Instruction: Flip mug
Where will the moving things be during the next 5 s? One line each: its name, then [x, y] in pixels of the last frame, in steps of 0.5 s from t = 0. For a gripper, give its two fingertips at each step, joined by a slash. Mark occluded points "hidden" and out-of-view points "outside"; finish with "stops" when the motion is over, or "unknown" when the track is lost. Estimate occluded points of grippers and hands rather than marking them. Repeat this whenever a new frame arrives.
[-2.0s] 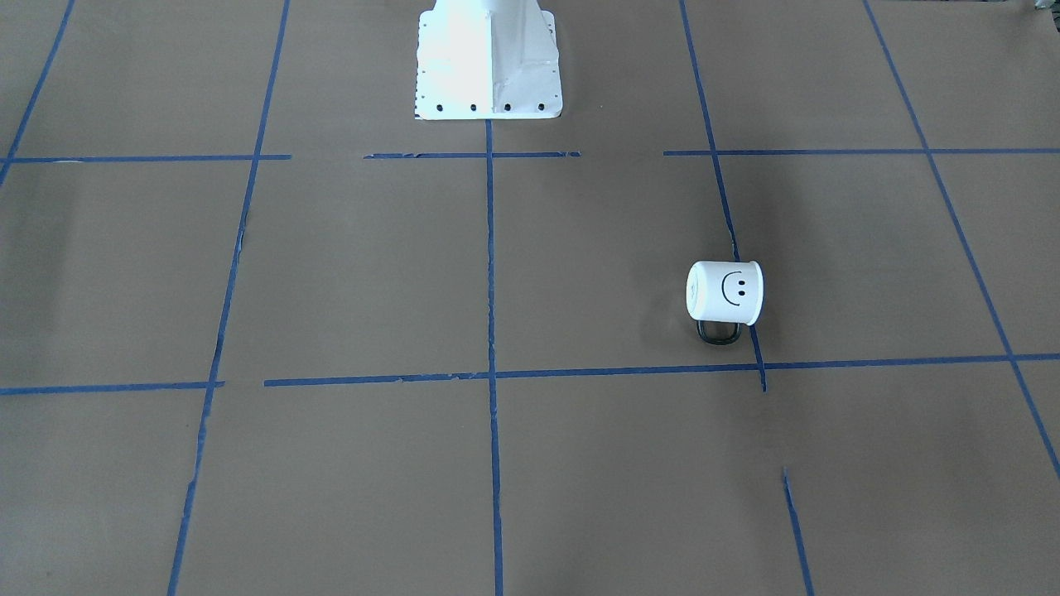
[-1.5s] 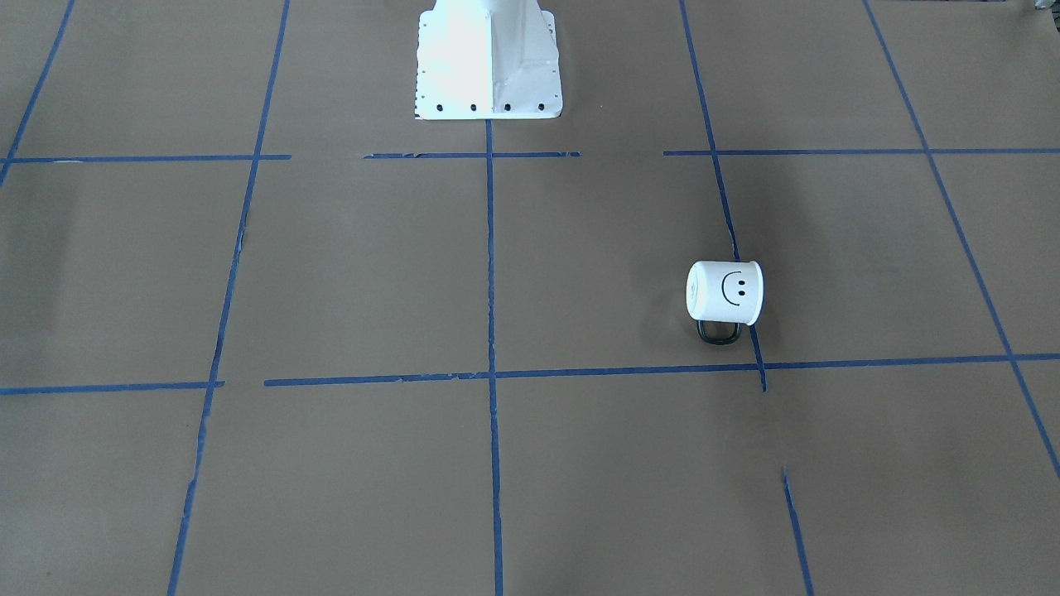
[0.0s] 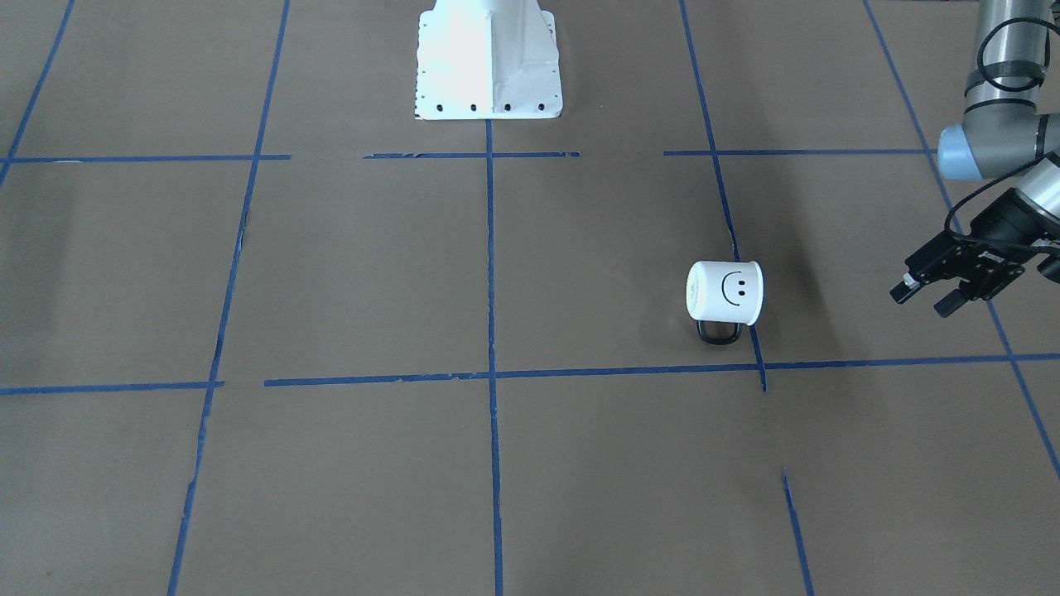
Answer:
white smiley mug: [724, 295] [724, 295] [724, 295] [723, 294] [720, 294] [711, 292] [679, 287] [647, 282] [604, 279] [550, 279] [502, 278]
robot's left gripper: [911, 311]/[874, 301] [836, 315]/[810, 313] [781, 314]/[760, 315] [748, 306]/[727, 307] [738, 303]/[718, 303] [719, 300]/[712, 300] [698, 278]/[696, 278] [647, 282]/[645, 283] [579, 305]/[575, 306] [517, 293]/[512, 293] [474, 286]/[469, 287]

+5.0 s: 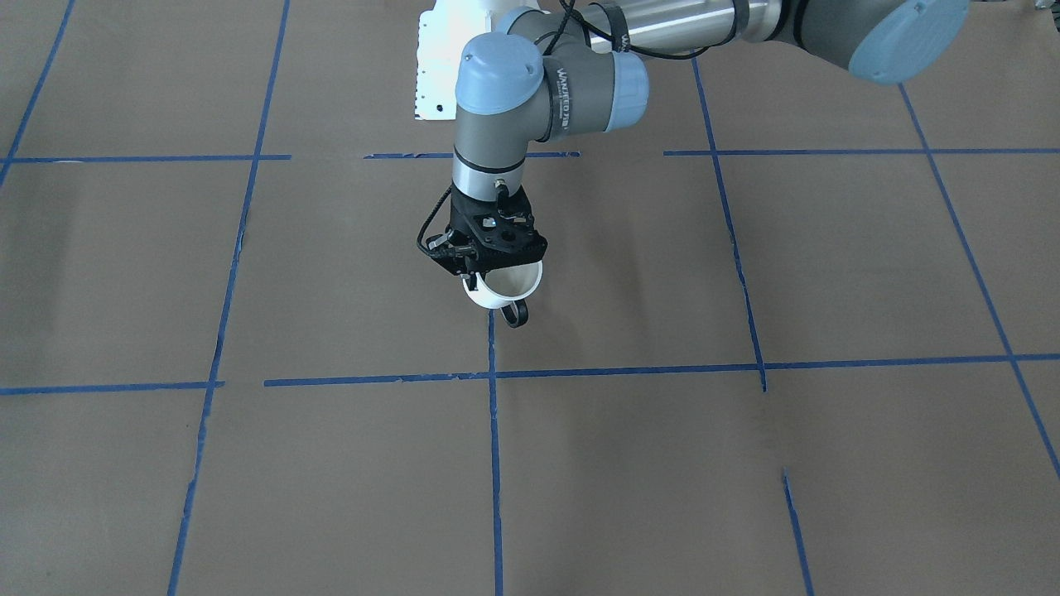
robot's left gripper: [476, 287]/[471, 288] [469, 289]/[464, 290] [472, 288]/[467, 289] [474, 283]/[457, 286] [485, 266]/[425, 275] [501, 253]/[434, 256] [600, 265]/[526, 258] [724, 292]/[643, 279] [898, 307]/[813, 296] outside/[987, 283] outside

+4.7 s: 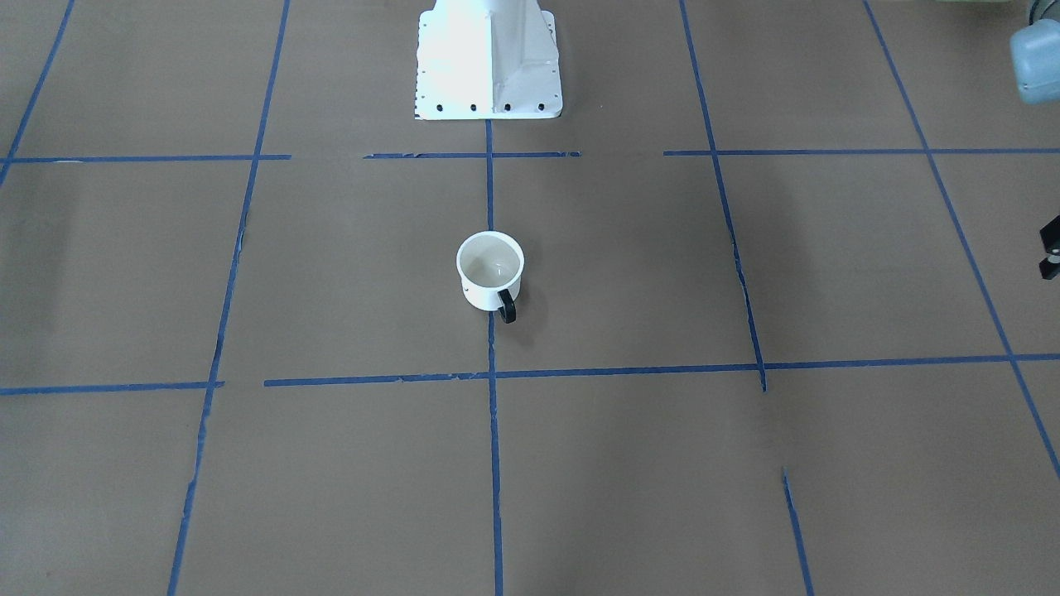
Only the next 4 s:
robot's left gripper: outside/[1041, 274] outside outside outside outside outside outside outside outside

